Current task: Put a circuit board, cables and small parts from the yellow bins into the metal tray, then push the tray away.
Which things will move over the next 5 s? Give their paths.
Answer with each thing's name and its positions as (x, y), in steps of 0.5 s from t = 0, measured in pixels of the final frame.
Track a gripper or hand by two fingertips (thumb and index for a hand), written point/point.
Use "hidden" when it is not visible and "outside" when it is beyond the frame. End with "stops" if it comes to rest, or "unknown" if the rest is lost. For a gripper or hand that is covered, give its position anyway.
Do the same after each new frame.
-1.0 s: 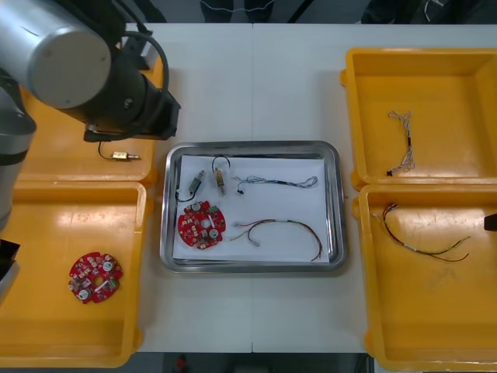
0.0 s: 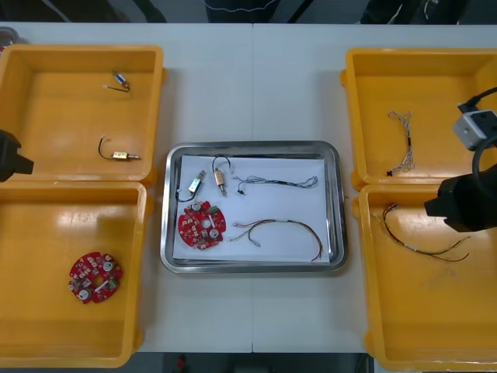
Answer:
metal tray: (253, 207) (253, 207) (253, 207) (253, 207) (253, 207) (253, 207) (252, 204) (252, 193) (259, 164) (262, 138) (259, 117)
round red circuit board: (201, 225) (201, 225) (201, 225) (201, 225) (201, 225) (201, 225) (200, 221) (200, 213) (209, 187) (214, 159) (210, 136)
small silver motor: (193, 186) (193, 186) (193, 186) (193, 186) (193, 186) (193, 186) (193, 182) (192, 174) (199, 151) (203, 126) (203, 103)
small brass motor: (220, 176) (220, 176) (220, 176) (220, 176) (220, 176) (220, 176) (220, 173) (218, 165) (224, 141) (228, 116) (227, 95)
bundled gray cable: (276, 183) hidden hidden (276, 183) (276, 183) (276, 183) (276, 180) (273, 170) (276, 144) (280, 120) (278, 100)
multicolored cable: (278, 232) (278, 232) (278, 232) hidden (278, 232) (278, 232) (277, 230) (277, 218) (283, 189) (285, 162) hidden
human hand: outside outside (259, 54)/(231, 82) (254, 14)/(241, 29) outside outside outside outside outside outside outside
robot's left gripper: (30, 168)/outside (21, 216)/outside stops
robot's right gripper: (429, 210)/(459, 204) (352, 221)/(375, 203) (284, 232)/(298, 206) (252, 255)/(257, 226) (251, 278)/(254, 250) (255, 288)/(256, 261) (247, 273)/(248, 265) (250, 258)/(250, 251) (260, 226)/(260, 219) (265, 193)/(265, 188) (261, 169)/(260, 163)

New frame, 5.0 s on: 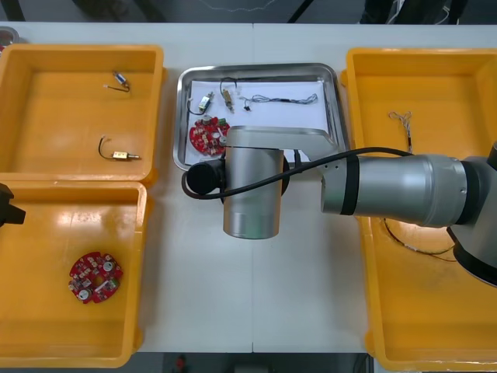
metal tray: (259, 117) (259, 99) (257, 89) (255, 80) stops
round red circuit board: (210, 136) (210, 120) (210, 108) (210, 98) (210, 93) stops
small silver motor: (203, 103) (203, 88) (203, 77) (203, 67) (205, 61) hidden hidden (205, 62) stops
small brass motor: (227, 95) (227, 80) (226, 69) (226, 60) (228, 56) stops
bundled gray cable: (278, 100) (276, 84) (275, 74) (275, 66) (276, 64) hidden hidden (276, 64) stops
robot's right gripper: (261, 169)/(260, 163) (259, 151)/(259, 145) (253, 138)/(253, 133) (256, 129)/(256, 124) (252, 126)/(252, 121) (249, 134)/(251, 111) (235, 146)/(240, 120) (281, 160)/(294, 133) (335, 155)/(361, 140) (426, 183)/(456, 180) (460, 202)/(492, 202)

